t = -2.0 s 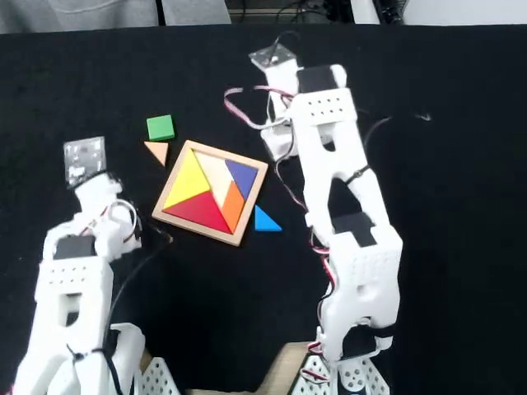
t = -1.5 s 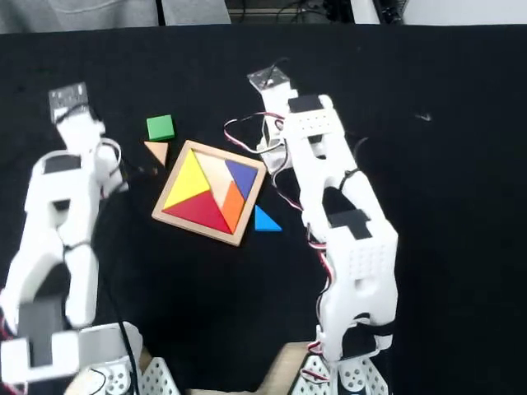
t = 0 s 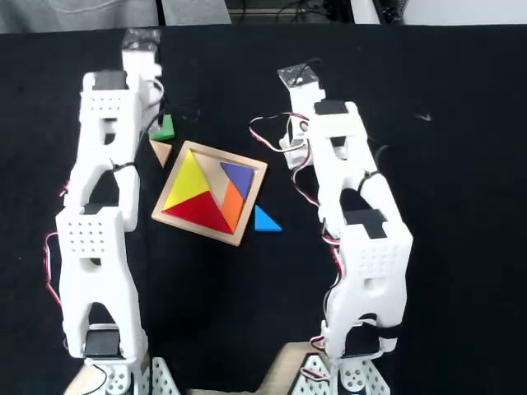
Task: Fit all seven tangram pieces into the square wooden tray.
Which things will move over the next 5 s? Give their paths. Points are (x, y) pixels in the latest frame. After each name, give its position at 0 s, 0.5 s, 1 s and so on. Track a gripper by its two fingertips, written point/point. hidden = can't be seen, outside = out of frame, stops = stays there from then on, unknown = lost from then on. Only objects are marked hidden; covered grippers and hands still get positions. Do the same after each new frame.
small tan triangle: (161, 151) (162, 153) (156, 163) (149, 173) (148, 178) hidden hidden (116, 191) (113, 192) (115, 192) (123, 191)
left gripper: (154, 141)/(142, 146) (167, 148)/(153, 151) (142, 163)/(129, 167) (117, 178)/(106, 182) (136, 177)/(123, 177) (154, 183)/(143, 178) (142, 191)/(128, 185) (125, 197)/(110, 188) (116, 205)/(104, 189) (115, 205)/(104, 187) (121, 204)/(110, 186)

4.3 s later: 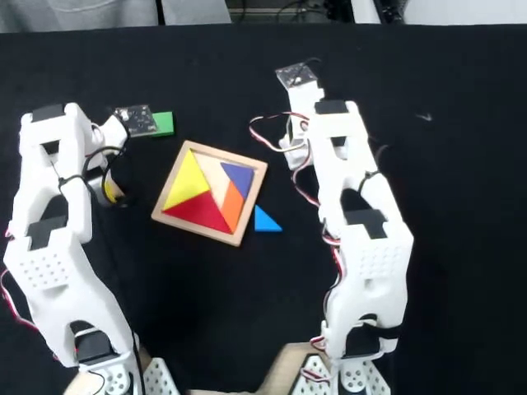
small tan triangle: (112, 192) (120, 191) (128, 191) (134, 191) stops
left gripper: (113, 205)/(102, 188) (119, 204)/(108, 186) (125, 204)/(113, 185) (129, 194)/(116, 179) (132, 191)/(121, 175) (141, 204)/(132, 181) (140, 209)/(133, 181) (133, 213)/(128, 181) (135, 212)/(131, 181) (136, 208)/(132, 181) (137, 203)/(133, 181)

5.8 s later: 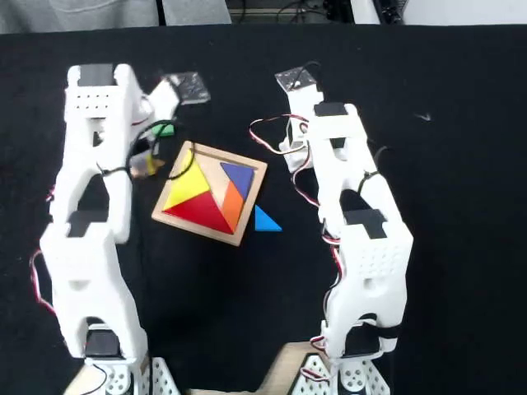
small tan triangle: (151, 165) hidden hidden hidden (220, 187) (221, 191) (221, 195) (221, 201) (220, 213) stops
square wooden tray: (210, 193) (210, 193) (210, 193) (210, 193) (210, 193) (210, 193) (211, 193) (210, 200) (209, 217) stops
left gripper: (151, 174)/(147, 156) (236, 188)/(223, 182) (230, 181)/(216, 175) (223, 173)/(210, 168) (218, 170)/(204, 165) (219, 182)/(207, 174) (216, 165)/(203, 160) (204, 145)/(190, 143) (193, 172)/(180, 166) (180, 118)/(156, 118) (177, 119)/(148, 121)
right gripper: (297, 171)/(309, 169) (383, 181)/(394, 183) (382, 187)/(394, 188) (381, 192)/(393, 194) (380, 197)/(392, 198) stops

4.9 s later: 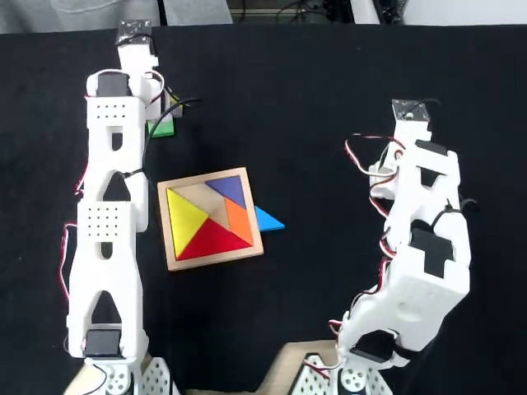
green square: (161, 124) (159, 127) (156, 130) (159, 130) (164, 128) (161, 136) (148, 167) (146, 167) (146, 169) (147, 170) hidden
left gripper: (178, 118)/(148, 120) (174, 125)/(146, 125) (170, 131)/(145, 130) (174, 124)/(147, 125) (183, 106)/(152, 113) (170, 128)/(151, 128) (160, 157)/(139, 152) (153, 161)/(128, 149) (161, 176)/(134, 158) (162, 180)/(136, 162) (158, 177)/(139, 165)

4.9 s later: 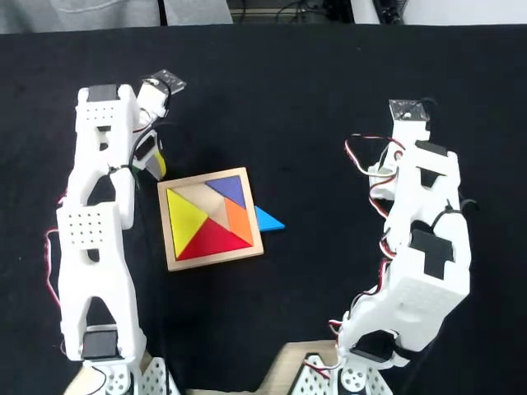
green square: hidden hidden (156, 162) (185, 180) (202, 200) (209, 203) (211, 203) (211, 203) (214, 206) (217, 206) (219, 206)
left gripper: (159, 179)/(139, 166) (154, 168)/(137, 159) (166, 160)/(151, 155) (196, 178)/(181, 172) (212, 197)/(198, 192) (220, 201)/(206, 194) (221, 202)/(207, 195) (224, 201)/(207, 194) (233, 206)/(208, 195) (237, 209)/(207, 193) (237, 211)/(206, 192)

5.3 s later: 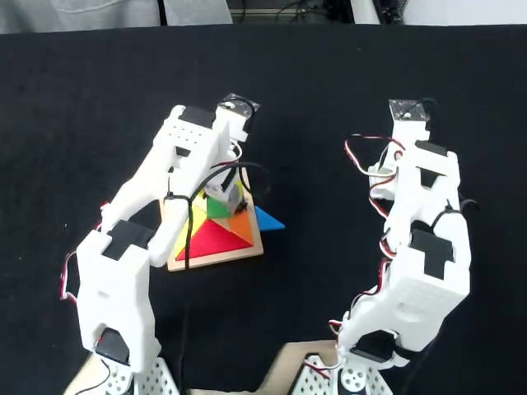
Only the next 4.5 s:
green square: (219, 206) (213, 203) (207, 200) (202, 199) (203, 199) stops
left gripper: (236, 211)/(206, 193) (231, 209)/(202, 190) (226, 206)/(198, 188) (213, 199)/(187, 182) (191, 194)/(173, 181) (192, 196)/(178, 185) (178, 171)/(163, 164) (131, 168)/(116, 169) (101, 246)/(89, 252) (102, 274)/(90, 280)
right gripper: (380, 197)/(391, 198) (380, 197)/(391, 198) (380, 197)/(391, 198) (380, 197)/(391, 198) (380, 197)/(391, 198) (380, 197)/(391, 198) (379, 197)/(390, 198) (365, 198)/(377, 198) (317, 214)/(329, 210) (277, 241)/(288, 233)

